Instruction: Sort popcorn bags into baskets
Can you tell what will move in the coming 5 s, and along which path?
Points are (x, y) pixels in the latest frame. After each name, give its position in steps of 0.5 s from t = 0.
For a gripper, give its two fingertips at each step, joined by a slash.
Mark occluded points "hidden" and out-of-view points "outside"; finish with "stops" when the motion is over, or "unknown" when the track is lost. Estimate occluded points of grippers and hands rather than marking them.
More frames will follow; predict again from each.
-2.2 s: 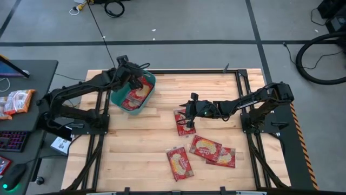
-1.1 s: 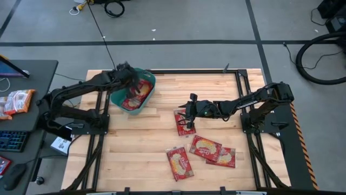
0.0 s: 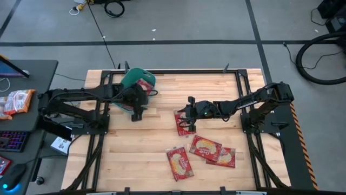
robot's left gripper: (148, 104)/(148, 109) (161, 112)/(161, 117) (164, 119)/(164, 124) (172, 116)/(171, 121) (178, 116)/(177, 120) (177, 115)/(177, 119) (178, 115)/(178, 119) (185, 120)/(185, 124) stops
robot's right gripper: (178, 118)/(178, 113) (186, 122)/(186, 117) (189, 121)/(190, 117) (192, 121)/(193, 116) (193, 124)/(194, 120) (192, 130)/(193, 124) (199, 130)/(198, 125) (201, 130)/(200, 125) (200, 131)/(199, 126) (200, 131)/(198, 126) (190, 130)/(189, 125)

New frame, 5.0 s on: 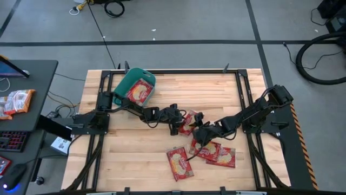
red popcorn bag: (189, 123) (189, 122) (194, 120) (197, 114) (191, 115) (186, 117) (181, 113) (167, 100) (147, 90) (143, 89) (141, 91)
robot's left gripper: (184, 120)/(184, 124) (182, 121)/(182, 125) (181, 118)/(181, 122) (178, 117)/(178, 120) (181, 115)/(180, 123) (180, 117)/(180, 120) (177, 116)/(177, 118) (162, 99)/(162, 100) (144, 92)/(144, 93) (140, 91)/(140, 92) (136, 93)/(136, 94)
robot's right gripper: (190, 130)/(189, 125) (190, 128)/(190, 127) (193, 124)/(193, 124) (196, 117)/(196, 117) (189, 117)/(189, 117) (186, 119)/(186, 118) (190, 117)/(190, 114) (196, 114)/(197, 111) (193, 112)/(194, 109) (196, 111)/(197, 107) (195, 115)/(196, 111)

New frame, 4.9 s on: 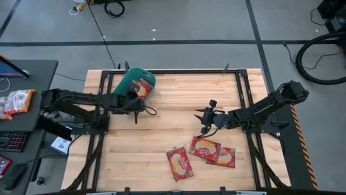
red popcorn bag: (180, 163) (180, 163) (180, 163) (180, 163) (180, 163) (179, 162) (178, 153) (175, 140) (173, 126) stops
robot's left gripper: (136, 92)/(135, 93) (137, 96)/(135, 100) (139, 94)/(138, 100) (163, 120)/(162, 126) (174, 139)/(171, 145) (173, 157)/(170, 162) (172, 136)/(170, 141) (169, 122)/(168, 127) (163, 123)/(161, 127) (159, 118)/(157, 122) (160, 119)/(158, 123)
robot's right gripper: (195, 114)/(196, 111) (194, 115)/(196, 111) (194, 115)/(195, 111) (193, 123)/(193, 119) (193, 121)/(194, 118) (194, 121)/(195, 117) (194, 121)/(195, 117) (193, 121)/(194, 118) (191, 122)/(192, 119) (189, 124)/(190, 120) (189, 124)/(189, 120)

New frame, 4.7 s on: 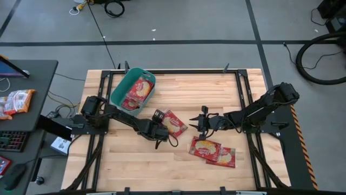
red popcorn bag: (172, 123) (172, 123) (172, 123) (173, 117) (173, 112) (158, 104) (143, 94) (139, 92) stops
robot's left gripper: (159, 118)/(157, 122) (161, 119)/(158, 123) (160, 118)/(159, 119) (162, 115)/(162, 115) (160, 103)/(160, 103) (147, 96)/(147, 96) (130, 91)/(130, 91) (123, 88)/(123, 88) (129, 82)/(128, 82) (130, 79)/(130, 79) (131, 77)/(131, 77)

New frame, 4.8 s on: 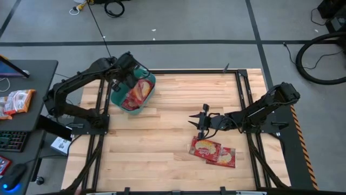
robot's left gripper: (131, 78)/(131, 78) (132, 77)/(132, 77) (133, 77)/(132, 78) (139, 72)/(136, 77) (151, 89)/(152, 93) (143, 96)/(144, 101) (130, 94)/(131, 98) (148, 99)/(148, 104) (164, 110)/(163, 115) (171, 120)/(170, 125) (177, 128)/(176, 133)
robot's right gripper: (188, 121)/(189, 117) (188, 121)/(189, 117) (188, 121)/(189, 117) (188, 121)/(189, 117) (188, 121)/(189, 117) (188, 121)/(188, 117) (187, 122)/(188, 118) (188, 122)/(188, 118) (190, 128)/(191, 124) (202, 144)/(202, 140) (203, 146)/(203, 142)

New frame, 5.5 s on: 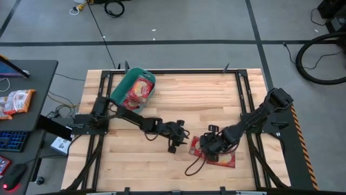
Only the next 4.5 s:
red popcorn bag: (205, 148) (205, 148) (205, 149) (206, 149) (206, 150) (205, 152) (204, 153) (203, 152) (201, 149) (198, 140)
robot's left gripper: (189, 138)/(187, 143) (194, 144)/(192, 149) (194, 146)/(192, 151) (194, 144)/(192, 149) (194, 144)/(193, 149) (195, 143)/(193, 148) (195, 142)/(194, 147) (195, 142)/(193, 147) (185, 132)/(184, 137) (184, 130)/(183, 134)
robot's right gripper: (206, 147)/(207, 143) (211, 147)/(212, 142) (211, 146)/(213, 142) (210, 145)/(211, 141) (213, 149)/(215, 146) (209, 150)/(210, 147) (204, 151)/(205, 150) (205, 151)/(205, 151) (201, 145)/(201, 145) (199, 137)/(199, 137)

